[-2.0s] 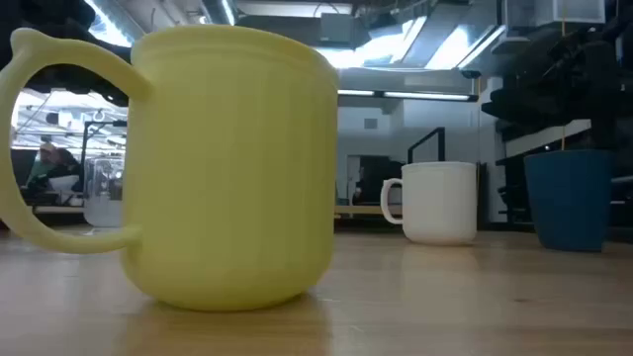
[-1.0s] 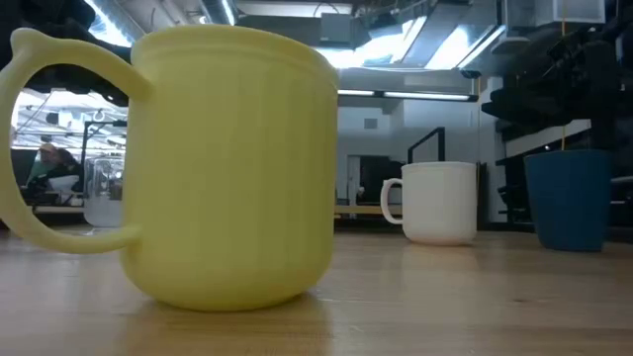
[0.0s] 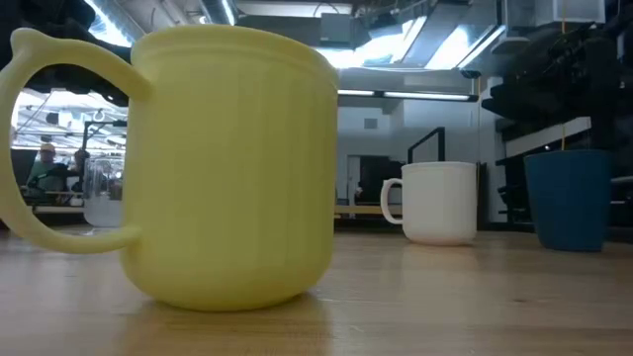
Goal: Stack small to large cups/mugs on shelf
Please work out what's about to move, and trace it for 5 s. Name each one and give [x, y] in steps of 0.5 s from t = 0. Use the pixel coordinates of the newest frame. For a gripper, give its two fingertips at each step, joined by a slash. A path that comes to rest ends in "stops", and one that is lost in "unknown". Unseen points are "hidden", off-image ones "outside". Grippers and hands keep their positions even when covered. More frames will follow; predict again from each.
robot's left gripper: [161, 70]/[154, 64] [161, 70]/[154, 64] [161, 69]/[154, 63] [164, 63]/[157, 57] [167, 54]/[158, 39] [171, 58]/[163, 42] [165, 65]/[166, 45] [168, 79]/[176, 66] [135, 130]/[147, 121] [126, 154]/[136, 149] [120, 175]/[124, 172]
robot's right gripper: [492, 102]/[484, 113] [498, 81]/[486, 103] [503, 84]/[489, 106] [513, 76]/[493, 100] [509, 53]/[490, 80] outside/[507, 17] outside/[495, 23] [492, 13]/[480, 42] [484, 37]/[474, 63] stops

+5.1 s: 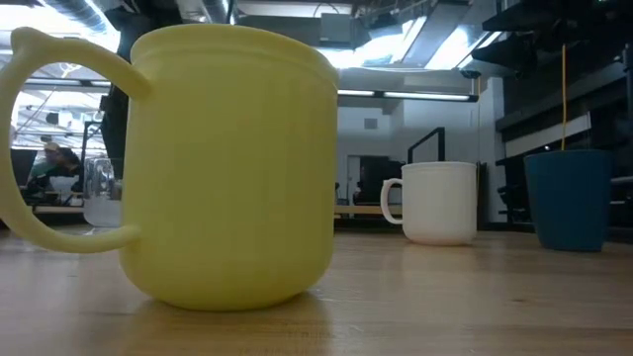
robot's left gripper: [119, 179]/[123, 177] [121, 196]/[119, 196] [120, 196]/[120, 196] [150, 157]/[150, 157] [291, 101]/[291, 101] [269, 148]/[269, 148] [257, 163]/[257, 163] [253, 176]/[253, 176] [250, 175]/[250, 175] [251, 175]/[251, 175] [250, 164]/[252, 164]
robot's right gripper: [484, 37]/[474, 64] [485, 38]/[475, 64] [484, 37]/[474, 64] [484, 37]/[475, 64] [484, 37]/[474, 64] [484, 38]/[475, 64] [486, 42]/[475, 67] [485, 42]/[475, 67] [485, 41]/[475, 67] [486, 45]/[476, 70] [488, 50]/[478, 74]

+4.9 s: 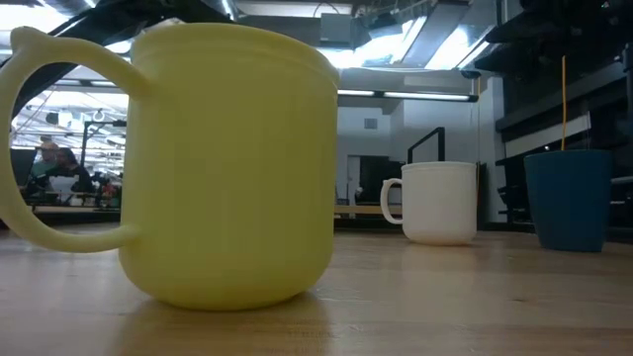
robot's left gripper: [248, 172]/[249, 172] [274, 130]/[277, 128] [276, 118]/[282, 113] [265, 146]/[278, 151] [251, 152]/[263, 156] [240, 155]/[252, 160] [242, 163]/[255, 166] [253, 166]/[266, 168] [268, 167]/[281, 167] [272, 166]/[285, 165] [295, 152]/[307, 150]

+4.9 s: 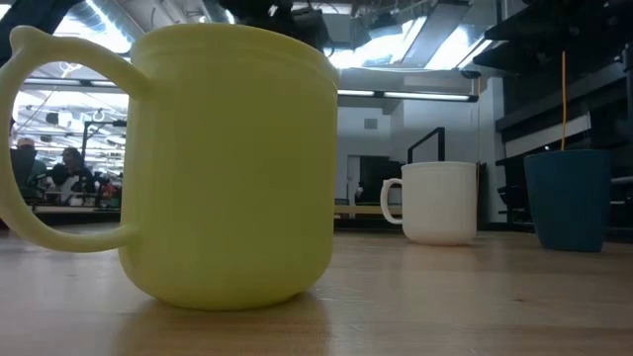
robot's left gripper: [296, 141]/[308, 139] [292, 163]/[303, 161] [285, 165]/[296, 164] [278, 165]/[289, 165] [287, 145]/[298, 144] [265, 163]/[275, 164] [261, 167]/[271, 168] [266, 167]/[275, 168] [273, 166]/[283, 166] [263, 125]/[271, 124] [237, 87]/[245, 83]
robot's right gripper: [487, 46]/[476, 70] [486, 42]/[475, 66] [486, 41]/[475, 65] [486, 41]/[475, 65] [486, 41]/[475, 65] [486, 41]/[475, 65] [486, 41]/[475, 65] [486, 41]/[475, 65] [486, 41]/[475, 65] [486, 41]/[475, 65] [496, 30]/[478, 59]

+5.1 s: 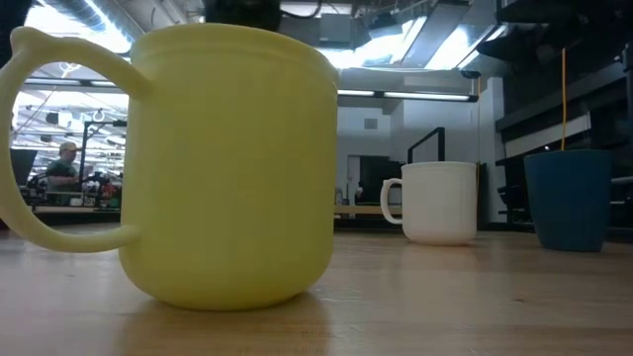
robot's left gripper: [225, 82]/[233, 78] [134, 57]/[147, 52] outside outside outside outside outside outside [160, 88]/[160, 88] [246, 132]/[246, 132] [255, 122]/[255, 122]
robot's right gripper: [499, 27]/[480, 57] [509, 17]/[484, 51] [509, 17]/[484, 52] [512, 28]/[488, 62] [513, 27]/[488, 61] [516, 25]/[489, 60] stops

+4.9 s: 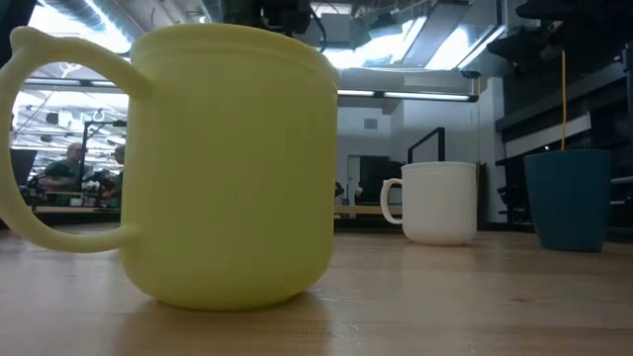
robot's left gripper: [252, 127]/[252, 127] [259, 128]/[259, 128] [257, 144]/[257, 144] [250, 174]/[250, 174] [248, 175]/[249, 175] [241, 173]/[243, 173] [246, 128]/[249, 126] [257, 89]/[262, 82] [318, 3]/outside outside [277, 37]/[292, 5]
robot's right gripper: [520, 23]/[491, 57] [517, 17]/[489, 52] [518, 17]/[488, 50] [518, 20]/[489, 53] [520, 24]/[491, 57] [520, 24]/[491, 57] [520, 24]/[491, 57] [520, 23]/[491, 57] [525, 37]/[496, 70] [527, 43]/[499, 76] [529, 45]/[501, 79]

